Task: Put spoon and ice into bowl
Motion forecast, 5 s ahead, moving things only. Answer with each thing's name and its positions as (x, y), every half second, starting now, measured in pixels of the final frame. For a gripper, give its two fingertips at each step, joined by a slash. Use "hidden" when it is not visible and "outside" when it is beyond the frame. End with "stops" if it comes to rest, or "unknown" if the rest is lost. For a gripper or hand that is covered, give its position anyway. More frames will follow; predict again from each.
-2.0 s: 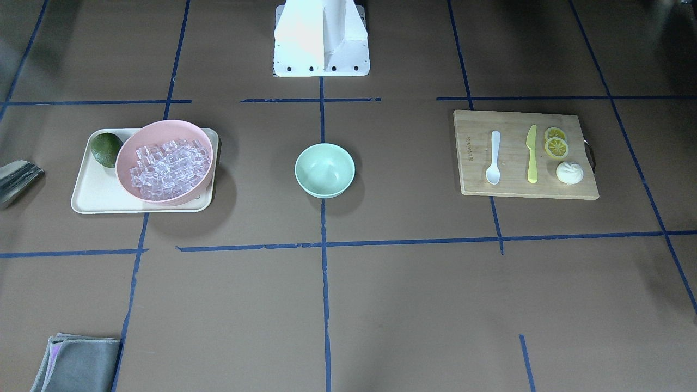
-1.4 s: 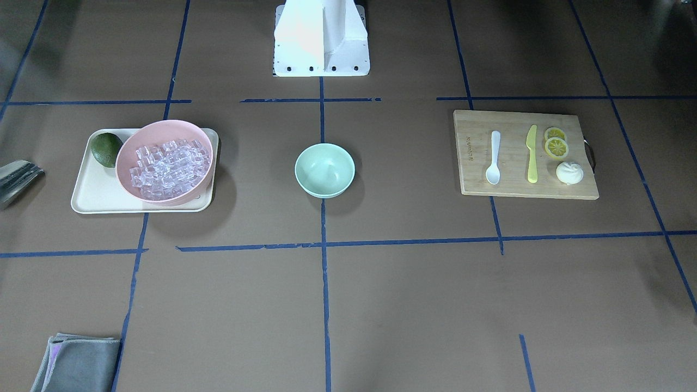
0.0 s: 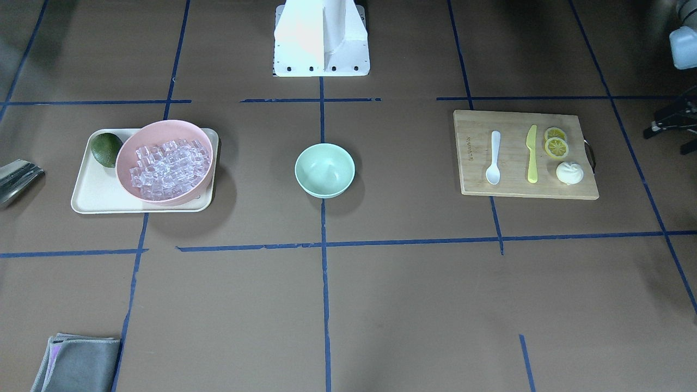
white plastic spoon: (493, 159) (493, 159) (493, 159) (493, 159) (493, 159) (493, 159) (492, 159) (443, 157) (386, 154) (333, 152) (326, 159)
robot's left gripper: (680, 151)/(646, 137) (588, 162)/(554, 149) (532, 159)/(499, 149) (519, 158)/(488, 148) (510, 158)/(482, 148) (503, 158)/(485, 151) (495, 155)/(488, 153) (468, 145)/(462, 143) (374, 136)/(367, 134) (339, 140)/(332, 138) (333, 147)/(326, 145)

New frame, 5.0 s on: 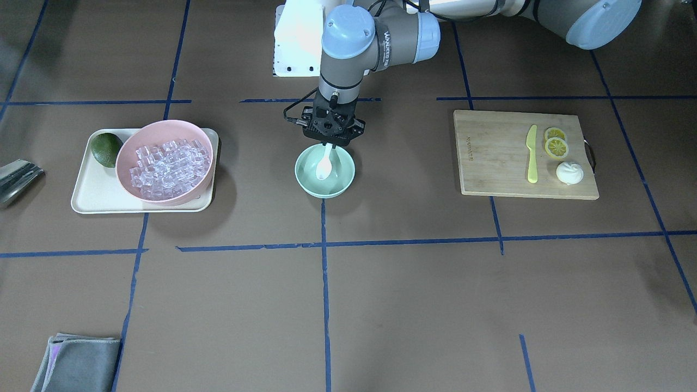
clear ice cube: (170, 164) (170, 164) (170, 164) (170, 164) (170, 164) (170, 164) (170, 164) (195, 158) (224, 150) (254, 150) (284, 165)
robot's left gripper: (333, 147)/(325, 145) (335, 153)/(321, 149) (346, 162)/(318, 155) (390, 166)/(361, 157) (402, 163)/(371, 153) (402, 162)/(371, 153) (402, 162)/(370, 152) (402, 162)/(370, 152) (404, 158)/(372, 147) (442, 140)/(406, 129) (463, 136)/(425, 126)
robot's right gripper: outside outside (6, 154)/outside (99, 154)/(59, 165) (176, 164)/(136, 163) (181, 170)/(144, 164) (183, 171)/(148, 164) (177, 172)/(156, 168) (190, 160)/(178, 159) (282, 143)/(271, 143) (331, 156)/(320, 156)

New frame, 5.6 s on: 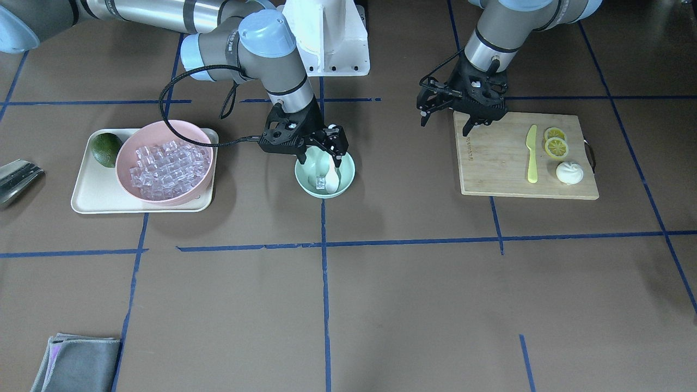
robot's left gripper: (462, 135)/(424, 126) (476, 137)/(436, 128) (546, 145)/(504, 134) (659, 136)/(612, 121) outside/(696, 114) outside/(695, 112) outside outside stops
robot's right gripper: (339, 167)/(310, 165) (282, 165)/(245, 162) (129, 154)/(89, 156) outside outside outside outside outside stops

